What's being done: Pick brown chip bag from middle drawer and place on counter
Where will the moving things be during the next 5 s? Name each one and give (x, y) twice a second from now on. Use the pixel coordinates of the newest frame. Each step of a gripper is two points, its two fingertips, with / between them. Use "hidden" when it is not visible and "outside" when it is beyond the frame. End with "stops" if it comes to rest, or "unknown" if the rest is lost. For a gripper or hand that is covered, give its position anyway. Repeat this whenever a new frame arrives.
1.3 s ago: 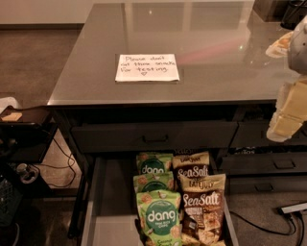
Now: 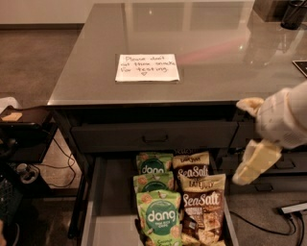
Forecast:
brown Sea Salt chip bag: (203, 209) (203, 209) (203, 209) (203, 209) (203, 209) (203, 209) (203, 209) (203, 209) (202, 209) (199, 211) (196, 213)
white robot gripper with tan fingers: (236, 104)/(236, 182) (216, 133)/(216, 202) (205, 149)/(205, 213) (201, 155)/(203, 217) (204, 153)/(207, 215) (209, 155)/(216, 212) (213, 156)/(224, 209) (215, 160)/(224, 210) (214, 169)/(221, 205) (211, 179)/(212, 196) (207, 183)/(206, 193)

